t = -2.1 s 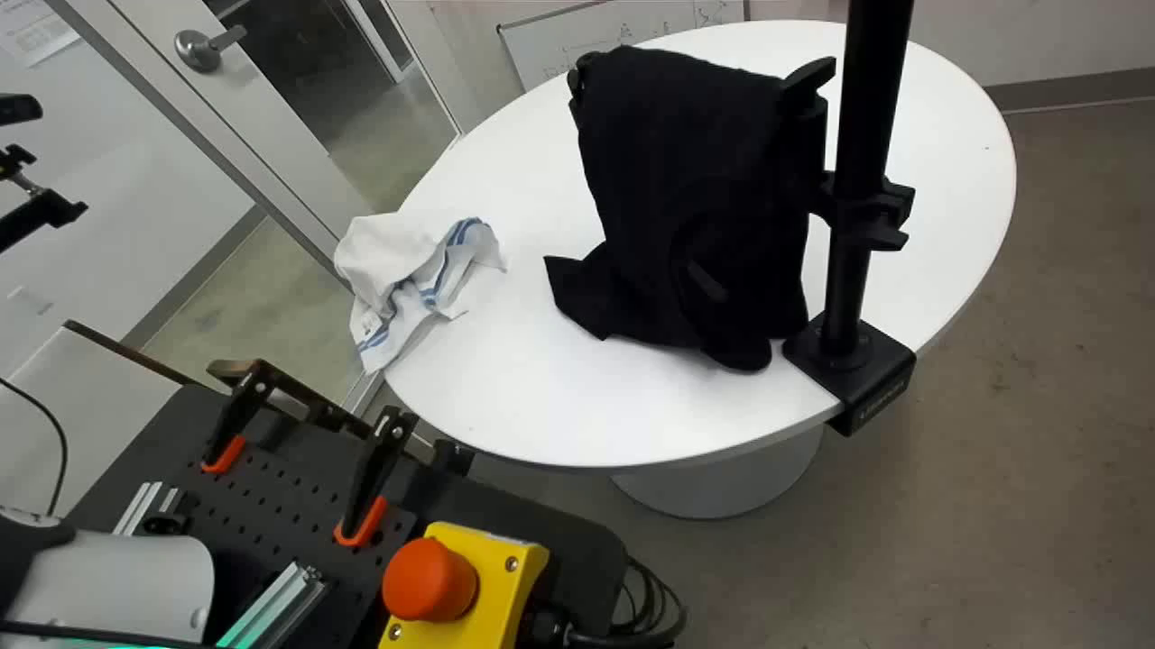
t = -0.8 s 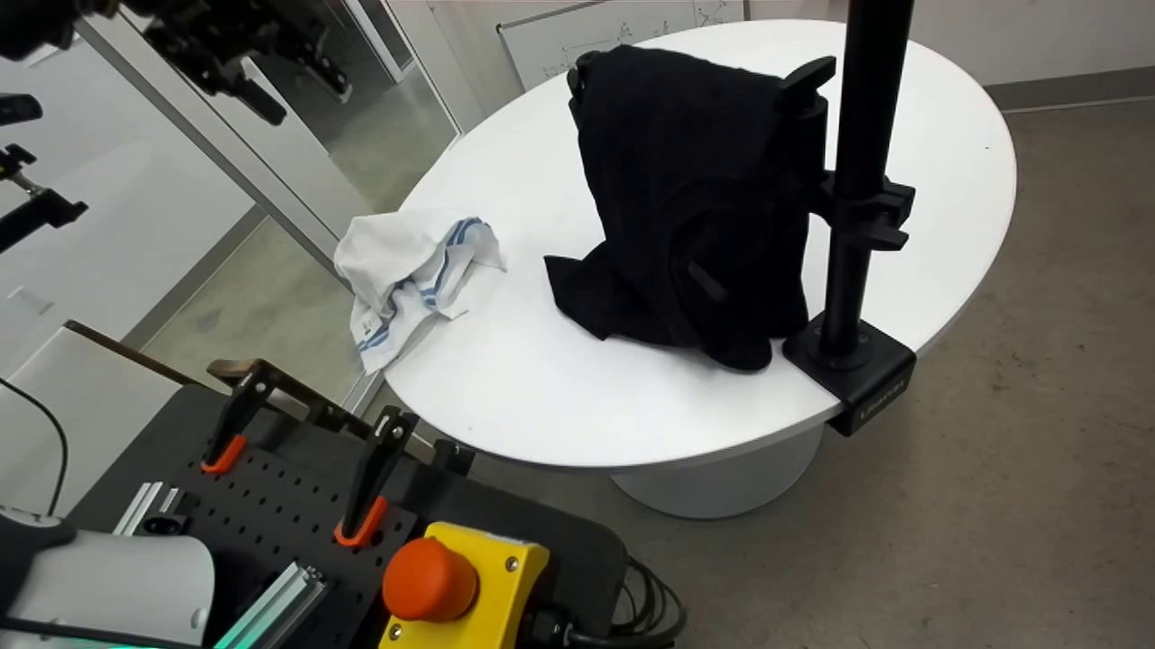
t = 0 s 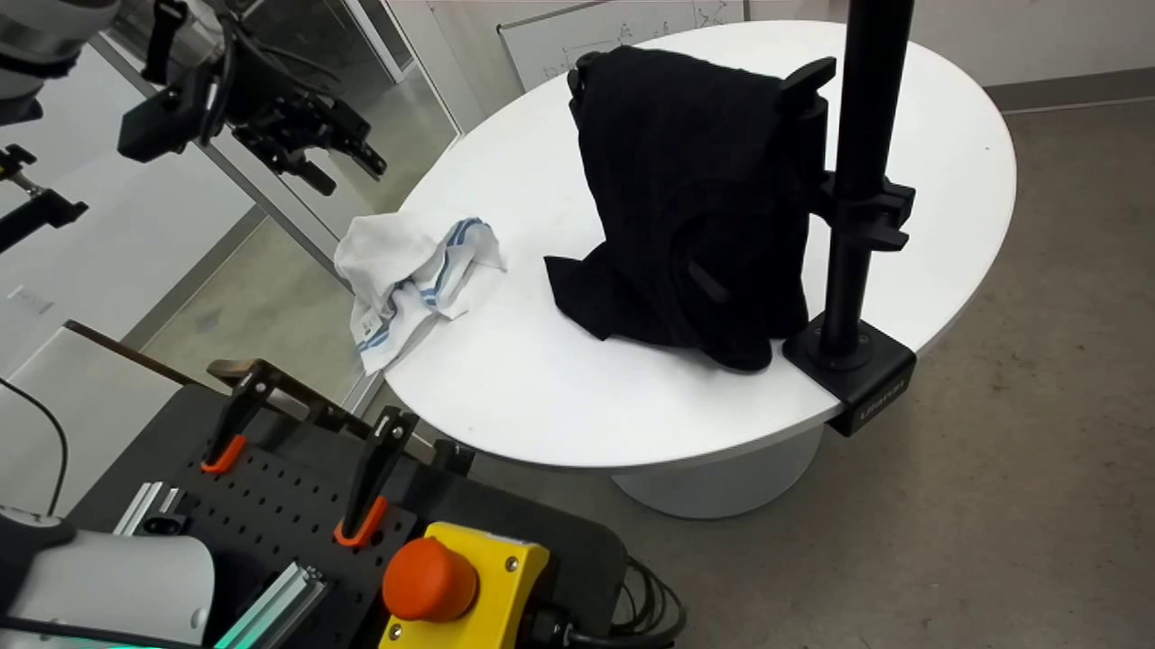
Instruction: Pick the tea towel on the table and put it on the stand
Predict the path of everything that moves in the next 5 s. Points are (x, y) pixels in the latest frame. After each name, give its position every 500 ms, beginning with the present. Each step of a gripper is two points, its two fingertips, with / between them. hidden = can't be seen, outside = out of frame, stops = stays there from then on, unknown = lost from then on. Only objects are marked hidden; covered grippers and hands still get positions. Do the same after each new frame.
gripper: (382, 174)/(334, 189) (391, 205)/(348, 220) (395, 211)/(352, 226) (404, 210)/(356, 222) (409, 232)/(356, 238) (425, 268)/(371, 267) (430, 286)/(378, 285) (426, 290)/(397, 289) (422, 290)/(403, 290) (412, 281)/(410, 281) (404, 264)/(401, 264)

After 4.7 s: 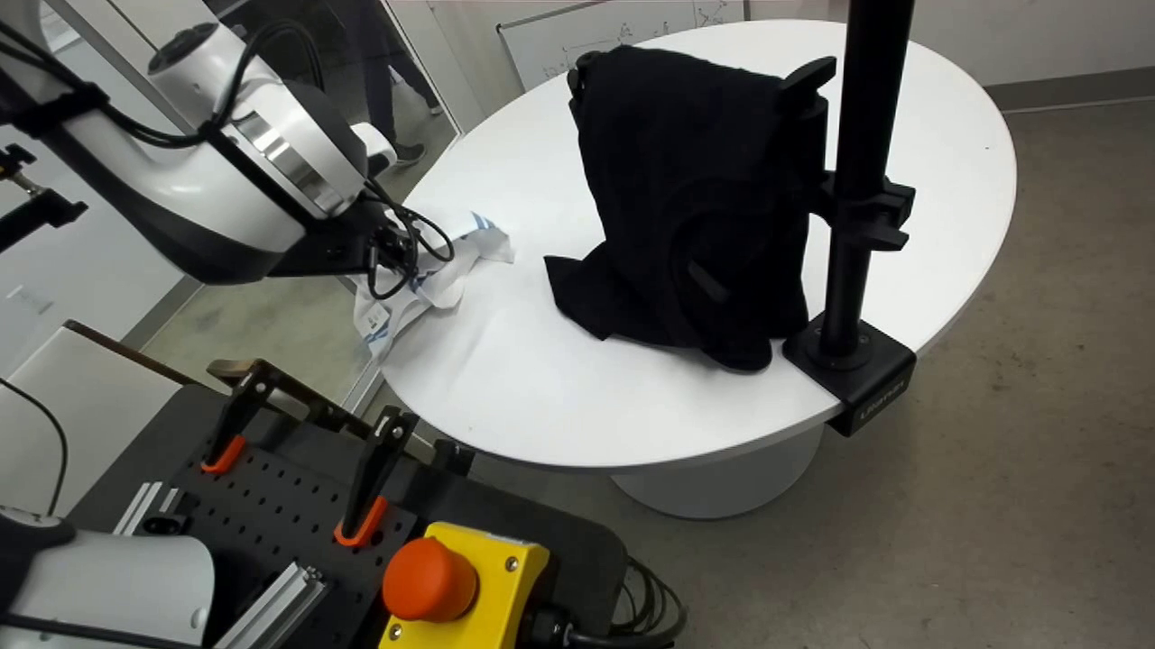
white tea towel with blue stripes: (417, 278) (414, 261) (402, 220) (411, 174) (419, 128) (442, 97) (435, 49) (413, 23) (475, 15) (559, 5) (559, 18)
gripper: (411, 276)/(408, 276) (397, 253)/(395, 254) (367, 200)/(364, 200) (350, 125)/(347, 126) (358, 83)/(355, 85) (395, 44)/(392, 47) outside outside outside outside outside

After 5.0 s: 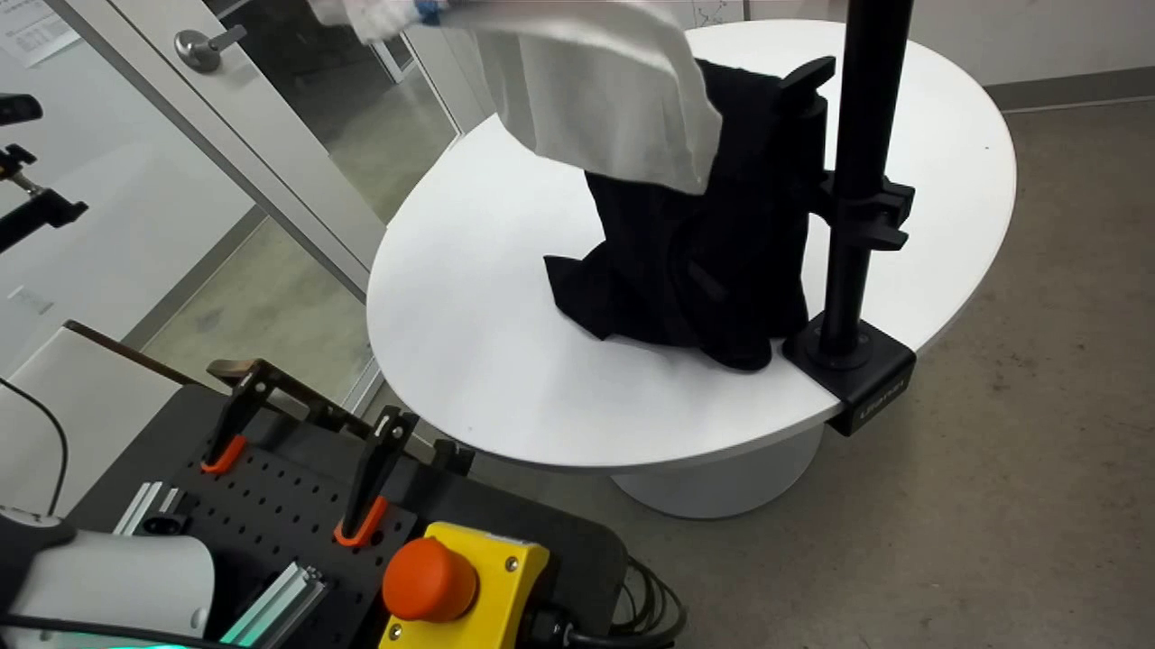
white tea towel with blue stripes: (559, 18) (603, 43) (645, 65) (673, 68) (687, 83) (692, 98) (693, 106) (694, 114) stops
gripper: outside outside outside outside outside outside outside outside outside (501, 11)/(459, 69) (465, 59)/(420, 107)

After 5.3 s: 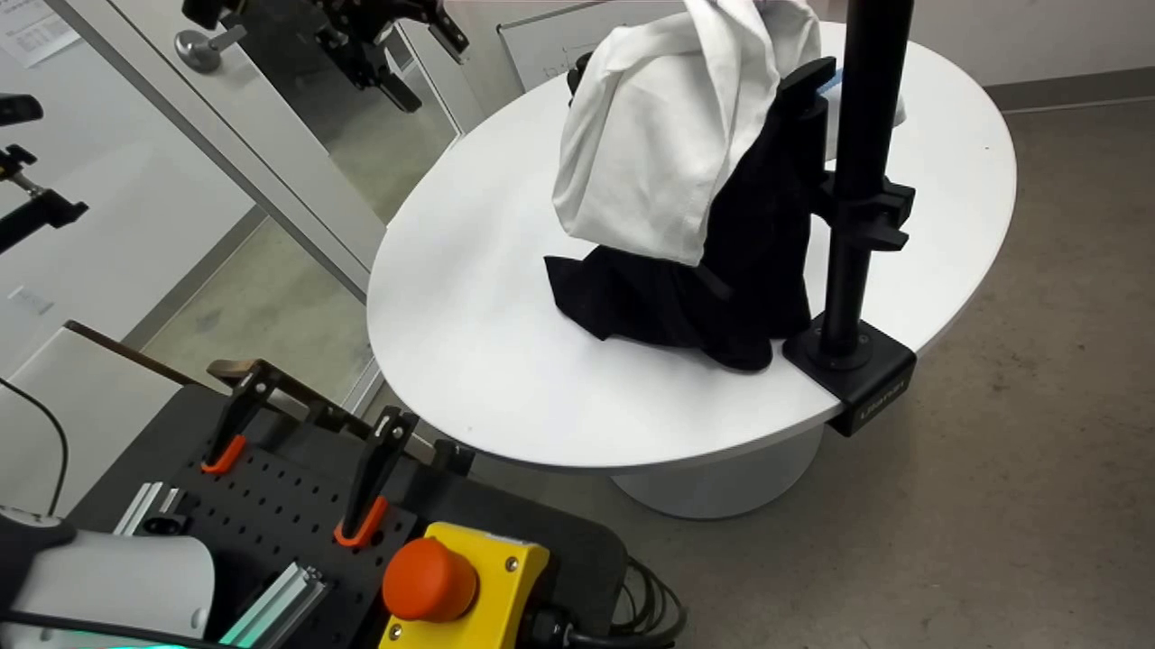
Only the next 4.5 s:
gripper: (466, 59)/(421, 107) (475, 56)/(429, 104) (525, 25)/(473, 76) (590, 15)/(528, 62) (642, 11)/(572, 50) (712, 1)/(635, 31) outside/(695, 16) outside outside/(714, 6) (641, 25)/(574, 48)

